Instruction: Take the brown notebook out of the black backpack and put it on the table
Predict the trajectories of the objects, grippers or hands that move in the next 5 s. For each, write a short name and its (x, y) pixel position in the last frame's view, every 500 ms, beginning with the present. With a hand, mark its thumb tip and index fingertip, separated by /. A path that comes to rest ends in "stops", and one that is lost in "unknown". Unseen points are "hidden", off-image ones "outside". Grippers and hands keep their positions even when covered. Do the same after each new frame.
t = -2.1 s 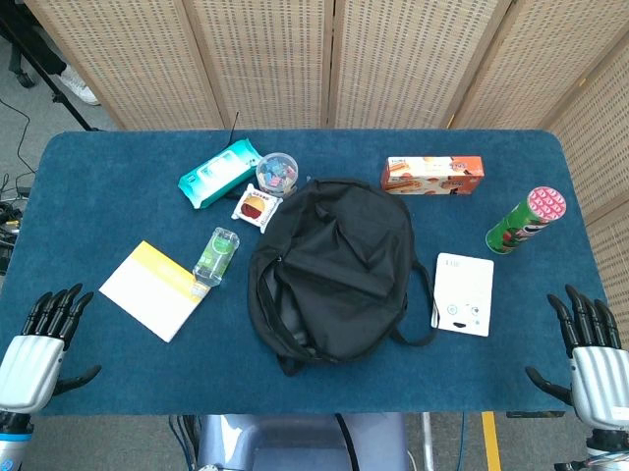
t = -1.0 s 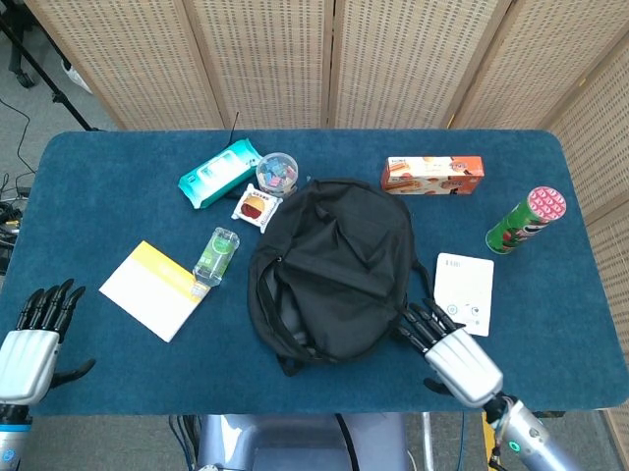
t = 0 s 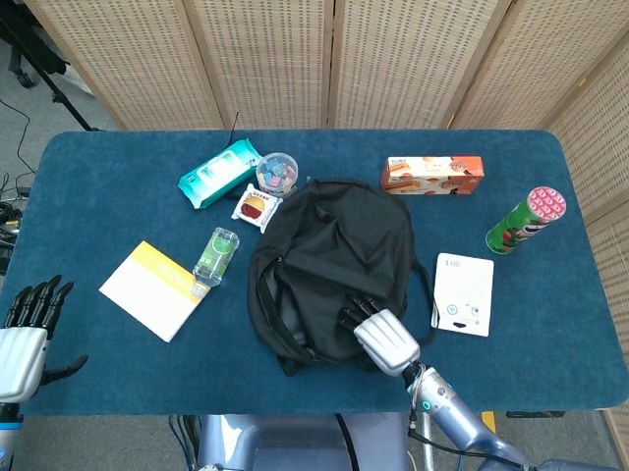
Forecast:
left robot hand: (87, 356)/(73, 283) (90, 355)/(76, 281) (117, 349)/(114, 277) (170, 340)/(185, 272) (220, 341)/(241, 275) (273, 339)/(292, 287) (313, 323)/(330, 287) (327, 305)/(333, 275) (333, 293)/(335, 266) (337, 289)/(341, 263) (338, 285)/(342, 259)
right robot hand: (358, 361)/(340, 319) (347, 341)/(344, 305) (340, 314)/(343, 279) (343, 283)/(347, 250) (359, 254)/(361, 221) (357, 252)/(360, 219) (349, 260)/(352, 227) (339, 273)/(342, 239) (334, 282)/(337, 246) (336, 281)/(339, 245) (340, 279)/(343, 243)

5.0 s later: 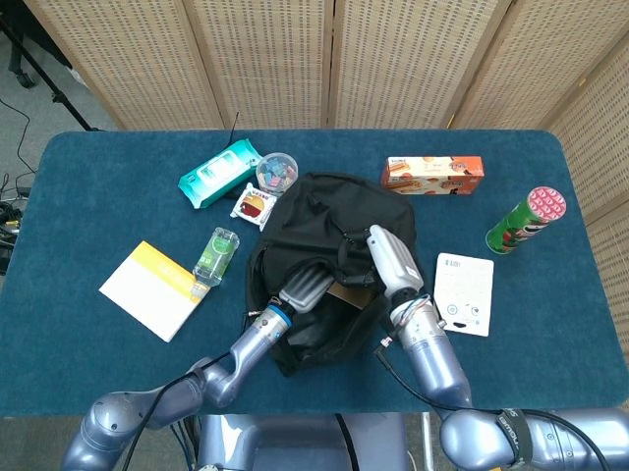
brown spiral notebook: (353, 269) (352, 266) (354, 263) (351, 270) (350, 279) (334, 301) (316, 292) (230, 238) (171, 226) (152, 253) (152, 280)
left robot hand: (338, 285)/(342, 259) (336, 283)/(343, 257) (332, 279)/(340, 256) (323, 289)/(334, 276) (319, 299)/(331, 289) (311, 297)/(317, 278) (291, 278)/(294, 258) (204, 227)/(210, 212) (154, 224)/(160, 203) (141, 266)/(137, 219) (122, 316)/(103, 243)
right robot hand: (340, 279)/(343, 243) (347, 273)/(351, 238) (358, 265)/(362, 230) (374, 244)/(380, 211) (390, 230)/(395, 199) (387, 248)/(391, 222) (384, 260)/(388, 234) (378, 291)/(388, 236) (410, 312)/(405, 254) (451, 327)/(435, 280) (483, 341)/(473, 293)

